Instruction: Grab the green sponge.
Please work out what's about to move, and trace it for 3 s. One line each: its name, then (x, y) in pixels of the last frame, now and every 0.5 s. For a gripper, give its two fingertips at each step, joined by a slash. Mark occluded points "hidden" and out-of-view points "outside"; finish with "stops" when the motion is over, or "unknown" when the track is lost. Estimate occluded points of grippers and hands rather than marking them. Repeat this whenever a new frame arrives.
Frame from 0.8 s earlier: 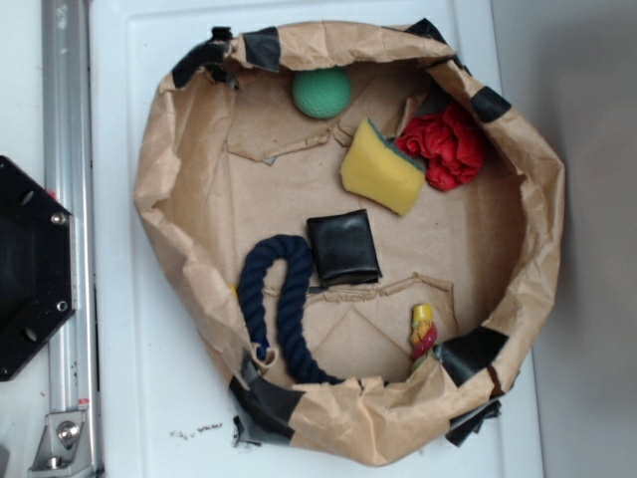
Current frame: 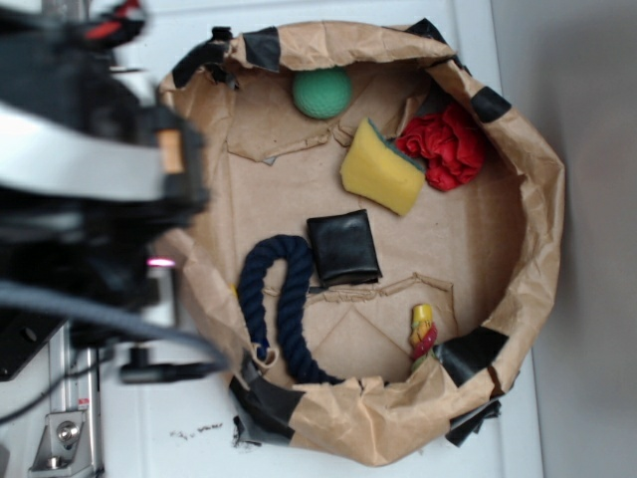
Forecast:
yellow and green sponge: (383, 167) hidden hidden hidden hidden (410, 205) (408, 231)
black leather wallet: (343, 249) (348, 248) (353, 246) (356, 246) (357, 246) (320, 260) (317, 249)
robot's right gripper: (144, 142)/(158, 286) (328, 130)/(336, 239) (345, 118)/(373, 204) (371, 120)/(401, 201) (384, 125)/(401, 198) (366, 156)/(375, 199) (335, 195)/(343, 226)

